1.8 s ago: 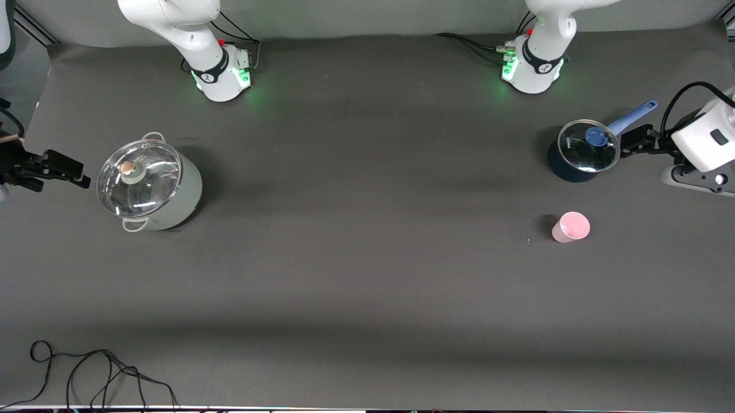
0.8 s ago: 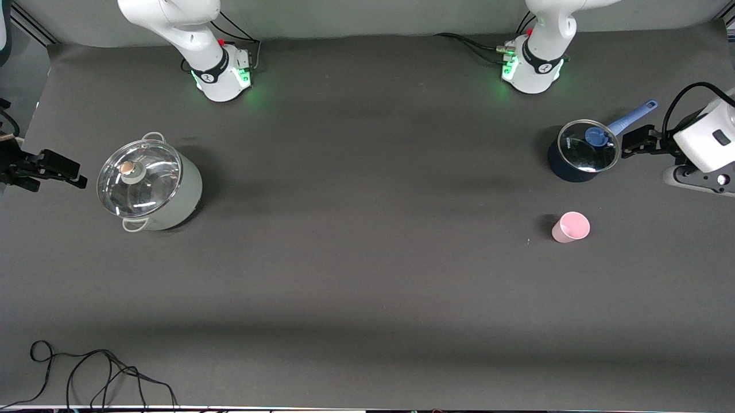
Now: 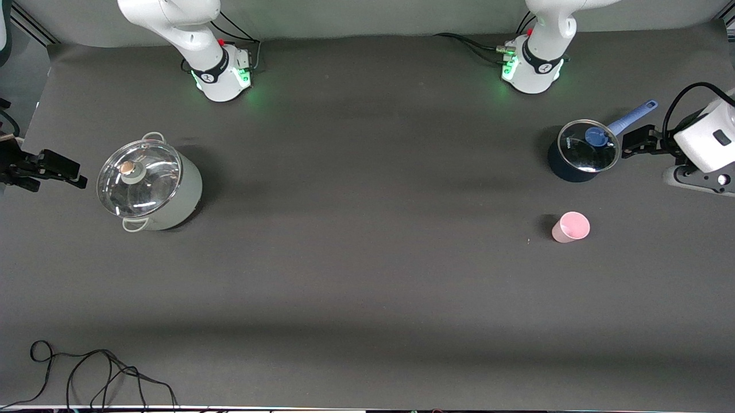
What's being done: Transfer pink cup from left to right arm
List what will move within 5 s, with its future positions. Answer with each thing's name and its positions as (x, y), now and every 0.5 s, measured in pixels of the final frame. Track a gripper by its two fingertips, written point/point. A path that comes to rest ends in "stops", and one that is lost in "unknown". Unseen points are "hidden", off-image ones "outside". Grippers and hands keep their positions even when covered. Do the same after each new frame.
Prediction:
robot's left gripper: (625, 154)/(674, 163) (626, 154)/(675, 163) (653, 159)/(696, 178) (673, 182)/(699, 217) (663, 199)/(671, 235) (618, 208)/(621, 240) (582, 205)/(584, 233) (580, 207)/(582, 235) (574, 214)/(580, 242) (567, 216)/(572, 244) (555, 220)/(560, 248)

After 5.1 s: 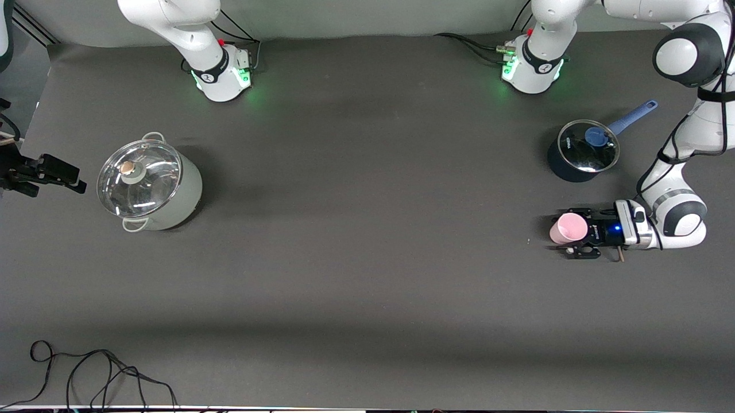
pink cup: (568, 228) (554, 232) (523, 244) (470, 262) (422, 274) (382, 265) (334, 245) (310, 229) (299, 220) stops
robot's left gripper: (553, 221)/(557, 247) (543, 226)/(545, 245) (508, 236)/(510, 256) (447, 259)/(452, 282) (402, 270)/(409, 295) (363, 261)/(374, 288) (316, 242)/(331, 268) (281, 217)/(297, 242) stops
robot's right gripper: (39, 192)/(83, 189) (39, 193)/(83, 189) (40, 192)/(84, 189) (41, 160)/(81, 167) (97, 117)/(130, 133) (128, 113)/(159, 133) (160, 141)/(194, 163) (203, 180)/(237, 204) (212, 179)/(246, 202) (245, 189)/(281, 210) (253, 198)/(288, 221)

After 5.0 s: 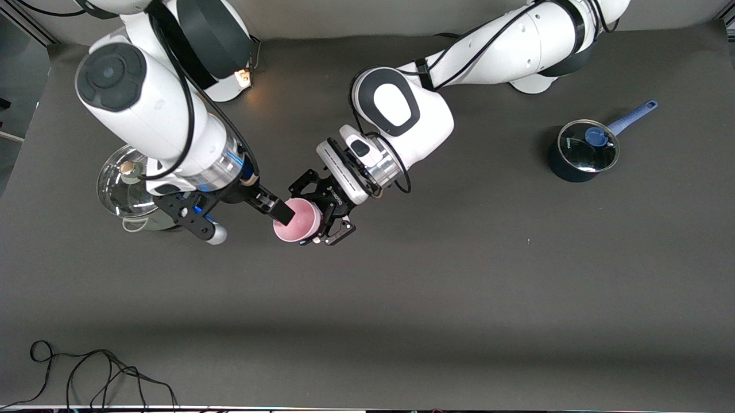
pink cup: (297, 219) (297, 219) (296, 218) (295, 217) (275, 236) (211, 269) (85, 291) (54, 280) (101, 277) (136, 282) (142, 285)
robot's left gripper: (281, 220)/(298, 245) (281, 220)/(298, 245) (278, 216)/(294, 242) (279, 214)/(301, 247) (290, 222)/(316, 258) (335, 236)/(359, 274) (402, 239)/(419, 281) (483, 221)/(488, 261) (565, 189)/(557, 229) (600, 154)/(591, 195) (611, 113)/(634, 152)
robot's right gripper: (253, 198)/(287, 220) (259, 199)/(291, 221) (276, 208)/(283, 213) (279, 209)/(280, 210) (269, 227)/(270, 227) (203, 263)/(204, 264) (65, 288)/(66, 289) (23, 270)/(24, 270) (87, 281)/(89, 281) (126, 286)/(127, 286) (129, 290)/(131, 290)

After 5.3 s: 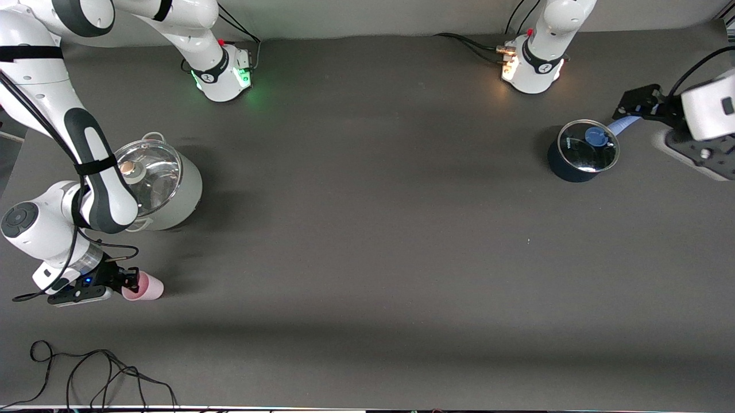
robot's left gripper: (617, 115)/(657, 137) (633, 130)/(682, 135) (633, 138)/(683, 139) (637, 150)/(686, 151) (632, 151)/(681, 152) (617, 151)/(666, 153) (607, 163)/(656, 163) (625, 160)/(678, 160) (624, 160)/(676, 164) (615, 157)/(665, 162) (628, 155)/(680, 160)
robot's right gripper: (125, 292)/(136, 290) (98, 285)/(130, 280) (43, 255)/(81, 248) (4, 214)/(49, 209) (13, 190)/(57, 186) (35, 178)/(79, 172) (42, 192)/(85, 191) (39, 195)/(82, 196) (40, 194)/(83, 195) (45, 188)/(89, 184) (45, 187)/(89, 184)

